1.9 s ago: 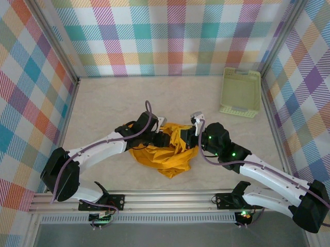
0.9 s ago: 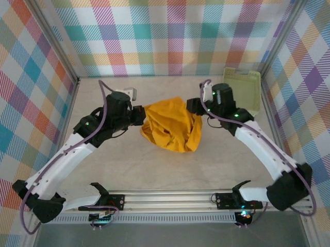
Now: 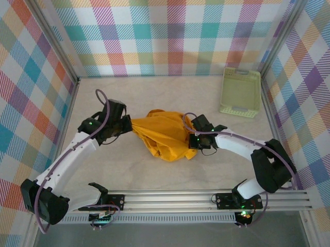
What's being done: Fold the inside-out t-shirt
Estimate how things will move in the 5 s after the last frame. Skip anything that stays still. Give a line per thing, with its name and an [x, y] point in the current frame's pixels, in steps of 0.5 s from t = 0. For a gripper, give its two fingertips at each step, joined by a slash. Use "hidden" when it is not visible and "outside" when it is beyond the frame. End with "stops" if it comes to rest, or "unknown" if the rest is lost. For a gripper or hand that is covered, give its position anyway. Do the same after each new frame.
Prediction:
orange t-shirt: [167, 133] [171, 107] [171, 143] [171, 143] [173, 143] [175, 143] [175, 144] stops
robot's left gripper: [126, 124]/[127, 124] [100, 98]/[100, 98] [121, 135]/[121, 135] [122, 129]/[122, 129] [120, 131]/[123, 130] [137, 133]/[149, 133] [147, 142]/[154, 142] [150, 141]/[150, 141] [151, 143]/[152, 143] stops
robot's right gripper: [192, 144]/[193, 144] [208, 88]/[209, 88] [191, 121]/[203, 119] [158, 146]/[171, 140] [174, 134]/[175, 134] [169, 133]/[169, 133] [169, 136]/[170, 135] [178, 131]/[178, 131] [173, 141]/[183, 136] [163, 145]/[169, 142] [163, 129]/[164, 129]

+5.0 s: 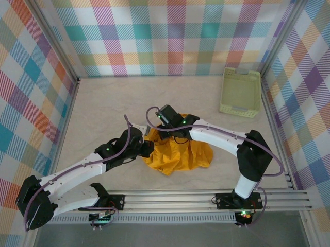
robot's left gripper: [153, 145]/[153, 145] [153, 145]/[153, 145] [152, 146]/[152, 146] [152, 146]/[152, 146] [152, 146]/[152, 146] [146, 144]/[149, 144] [151, 144]/[158, 147] [162, 143]/[166, 145] [164, 142]/[164, 142] [159, 139]/[159, 139] [160, 140]/[161, 140]
robot's right gripper: [164, 129]/[164, 128] [166, 125]/[171, 124] [164, 139]/[172, 136] [165, 143]/[170, 141] [165, 137]/[166, 137] [167, 136]/[167, 136] [166, 135]/[167, 135] [162, 138]/[163, 138] [167, 134]/[168, 134] [169, 141]/[176, 138] [161, 150]/[168, 147]

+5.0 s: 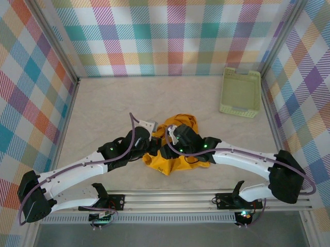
robot's left gripper: [160, 140]/[161, 140] [159, 137]/[159, 138] [155, 135]/[155, 135] [157, 136]/[157, 136] [156, 135]/[156, 135] [152, 141]/[152, 141] [150, 142]/[151, 142] [150, 143]/[150, 143] [149, 142]/[150, 142] [149, 142]/[150, 142] [146, 142]/[150, 142]
robot's right gripper: [161, 150]/[168, 147] [170, 147]/[171, 147] [178, 147]/[178, 147] [168, 145]/[173, 142] [161, 146]/[165, 143] [155, 148]/[160, 143] [155, 147]/[157, 144] [156, 145]/[158, 142] [155, 145]/[158, 143] [156, 146]/[157, 145] [161, 142]/[161, 141]

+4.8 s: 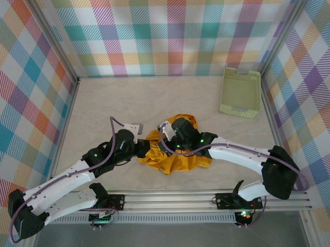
robot's left gripper: [149, 142]/[149, 142] [142, 142]/[148, 142] [147, 140]/[154, 142] [154, 140]/[165, 144] [154, 140]/[154, 140] [145, 147]/[146, 147] [147, 146]/[147, 146] [147, 145]/[153, 145] [146, 142]/[159, 148] [142, 136]/[150, 138] [147, 135]/[151, 135]
robot's right gripper: [158, 144]/[158, 144] [166, 140]/[167, 140] [170, 125]/[170, 125] [163, 126]/[164, 126] [162, 120]/[162, 120] [158, 134]/[166, 130] [167, 137]/[167, 137] [171, 136]/[172, 136] [166, 130]/[166, 130] [166, 133]/[166, 133] [170, 137]/[171, 136]

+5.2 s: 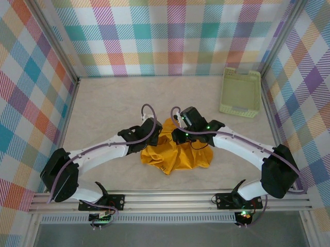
robot's left gripper: [150, 133]/[150, 133] [156, 127]/[156, 127] [157, 127]/[157, 128] [159, 130]/[159, 130] [158, 131]/[158, 131] [158, 131]/[158, 131] [158, 131]/[159, 131] [158, 131]/[159, 131] [159, 127]/[159, 127] [155, 125]/[155, 125] [146, 131]/[152, 132]
robot's right gripper: [173, 137]/[174, 136] [172, 136]/[179, 133] [166, 138]/[171, 136] [166, 135]/[174, 133] [167, 137]/[175, 135] [172, 134]/[173, 133] [168, 135]/[173, 134] [170, 135]/[171, 134] [172, 130]/[172, 130] [187, 129]/[188, 129] [187, 132]/[189, 132]

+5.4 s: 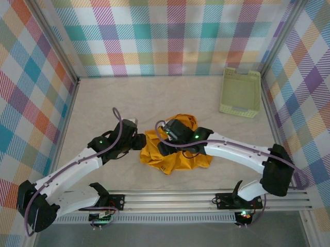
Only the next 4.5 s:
robot's left gripper: [135, 139]/[143, 138] [141, 142]/[148, 141] [151, 140]/[157, 139] [165, 142]/[165, 142] [165, 142]/[165, 142] [163, 143]/[163, 143] [162, 142]/[162, 142] [175, 149]/[175, 150] [182, 155]/[182, 155] [183, 159]/[183, 159]
robot's right gripper: [161, 147]/[173, 141] [173, 137]/[173, 137] [183, 140]/[183, 140] [178, 139]/[186, 137] [171, 145]/[179, 142] [179, 141]/[182, 140] [188, 135]/[188, 135] [205, 141]/[206, 141] [198, 144]/[207, 144] [194, 151]/[202, 150]

